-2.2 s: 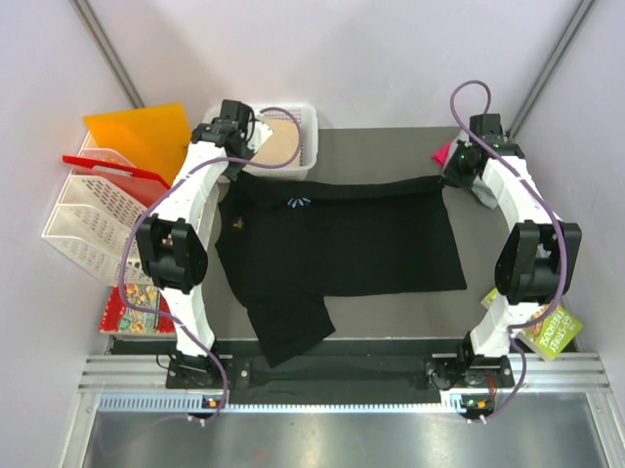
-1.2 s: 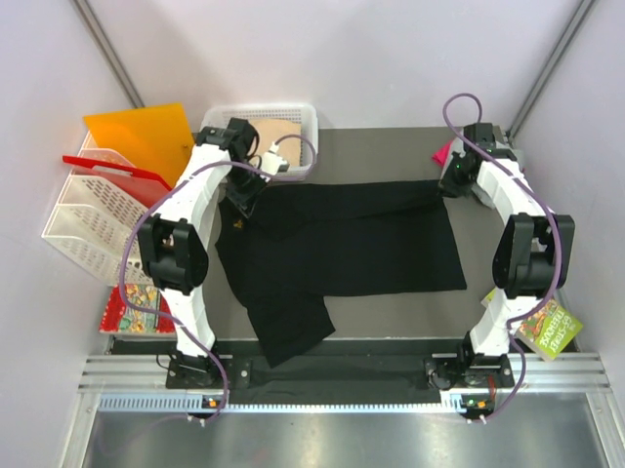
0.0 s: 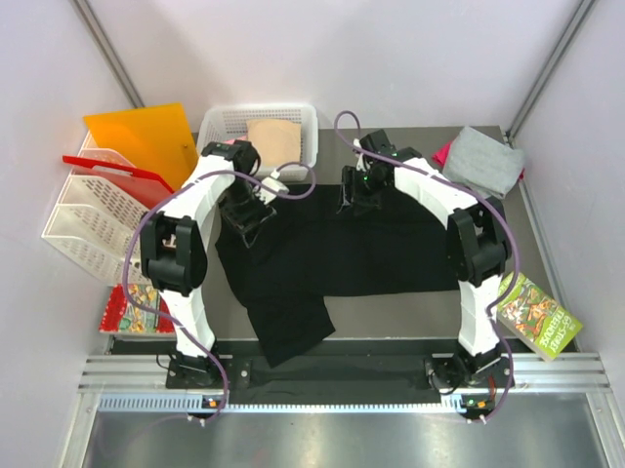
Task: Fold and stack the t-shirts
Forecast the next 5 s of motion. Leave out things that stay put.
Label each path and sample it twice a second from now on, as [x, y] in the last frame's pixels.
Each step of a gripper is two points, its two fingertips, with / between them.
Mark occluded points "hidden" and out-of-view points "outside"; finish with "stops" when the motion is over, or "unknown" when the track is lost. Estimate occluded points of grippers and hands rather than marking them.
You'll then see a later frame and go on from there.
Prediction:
robot's left gripper: [238, 232]/[250, 245] [238, 219]/[251, 228] [240, 222]/[250, 230] [233, 221]/[242, 229] [229, 216]/[238, 224] [250, 214]/[257, 221] [253, 212]/[260, 219] [253, 212]/[260, 219] [248, 217]/[255, 224] stops
robot's right gripper: [339, 211]/[355, 213] [329, 214]/[343, 216] [302, 223]/[311, 225] [279, 224]/[287, 227] [288, 237]/[297, 239] [288, 226]/[296, 228] [281, 224]/[289, 225] [279, 232]/[279, 232] [259, 216]/[274, 216] [278, 240]/[292, 238] [273, 235]/[283, 234]

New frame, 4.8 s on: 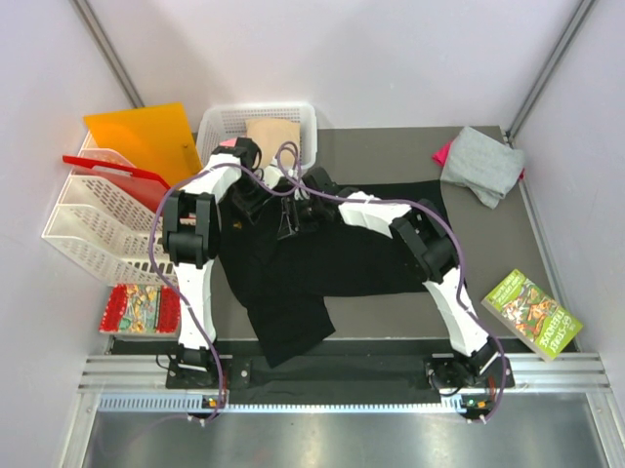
robot's left gripper: [248, 218]/[254, 224] [243, 217]/[249, 223] [225, 192]/[233, 199] [248, 211]/[255, 217] [250, 225]/[257, 229] [247, 224]/[253, 228] [244, 222]/[250, 226] stops
robot's right gripper: [278, 238]/[288, 237] [263, 231]/[272, 231] [256, 231]/[264, 231] [256, 228]/[264, 229] [258, 230]/[266, 232] [273, 234]/[284, 234] [277, 232]/[288, 232] [273, 227]/[282, 227] [278, 228]/[278, 228] [286, 236]/[286, 236] [294, 245]/[304, 245]

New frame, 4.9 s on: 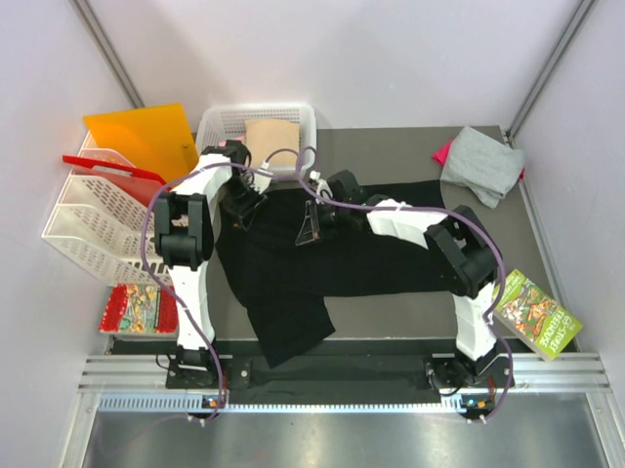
robot's left gripper: [241, 224]/[247, 229] [233, 198]/[240, 203] [231, 190]/[240, 192] [271, 199]/[279, 201] [246, 217]/[253, 220] [234, 214]/[242, 218] [258, 209]/[267, 223] [262, 274]/[266, 290] [260, 292]/[267, 309] [260, 289]/[272, 311] [260, 306]/[265, 316]
robot's right gripper: [297, 242]/[299, 242] [293, 241]/[306, 241] [311, 211]/[325, 212] [370, 183]/[382, 189] [372, 189]/[383, 194] [376, 190]/[390, 195] [403, 195]/[421, 200] [425, 263]/[446, 269] [446, 261]/[471, 270] [451, 269]/[474, 279] [447, 269]/[468, 278]

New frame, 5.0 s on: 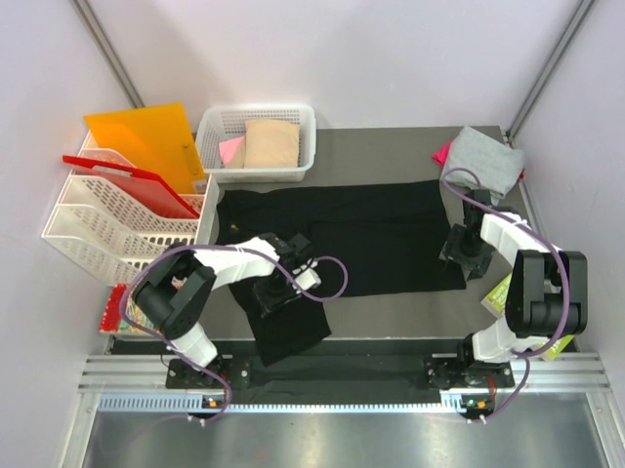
robot's left gripper: [261, 308]/[264, 315] [266, 303]/[266, 303] [254, 275]/[268, 298] [257, 293]/[267, 311] [256, 313]/[265, 333] [256, 316]/[260, 323] [261, 317]/[261, 317] [274, 290]/[281, 300] [261, 297]/[269, 314] [261, 301]/[267, 326] [260, 317]/[262, 343]

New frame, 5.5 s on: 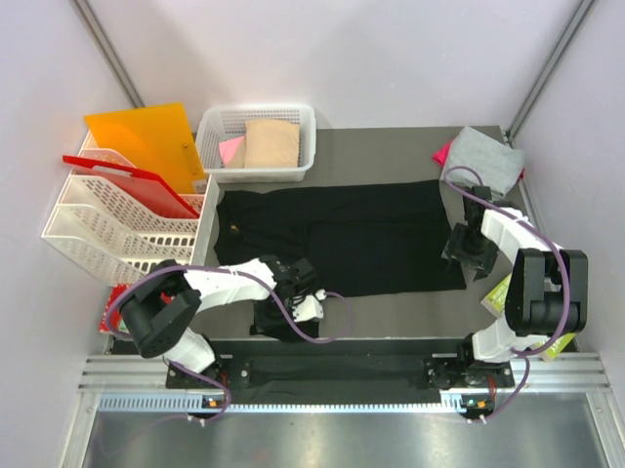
black t-shirt: [329, 248] [334, 243] [336, 242] [338, 247] [344, 255] [345, 256] [331, 245] [330, 241] stops
robot's left gripper: [262, 329]/[262, 329] [261, 313]/[261, 313] [269, 278]/[269, 278] [259, 273]/[259, 273] [246, 263]/[246, 263] [239, 257]/[239, 257] [248, 216]/[248, 216] [251, 197]/[251, 197] [263, 197]/[263, 197] [262, 194]/[262, 194] [260, 202]/[260, 202]
robot's right gripper: [451, 269]/[475, 279] [452, 273]/[476, 282] [453, 274]/[458, 276] [455, 288]/[455, 288] [449, 306]/[449, 306] [453, 306]/[454, 306] [454, 274]/[454, 274] [451, 259]/[452, 259] [453, 234]/[469, 239] [429, 251]/[446, 254] [434, 227]/[447, 230]

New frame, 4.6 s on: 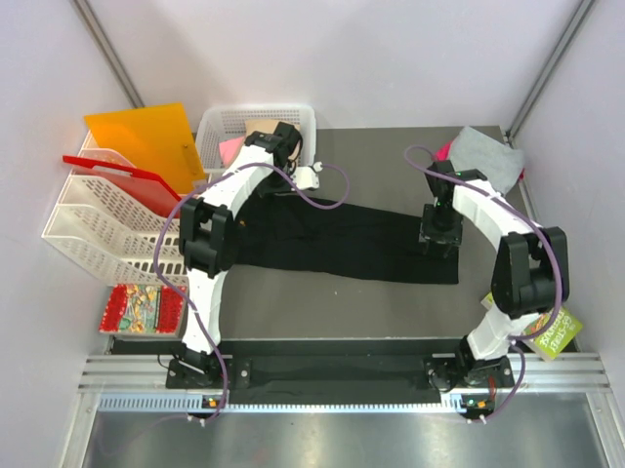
robot's left gripper: [262, 194]/[262, 194] [259, 203]/[259, 203] [259, 198]/[259, 198] [268, 171]/[272, 199] [248, 200]/[255, 229] [252, 229]/[261, 254] stops
robot's right gripper: [428, 252]/[444, 254] [436, 224]/[450, 226] [431, 213]/[446, 217] [412, 250]/[425, 253] [415, 247]/[427, 250] [418, 224]/[429, 227] [420, 231]/[430, 233] [423, 218]/[446, 224] [441, 260]/[466, 272] [442, 244]/[465, 259] [445, 242]/[467, 256]

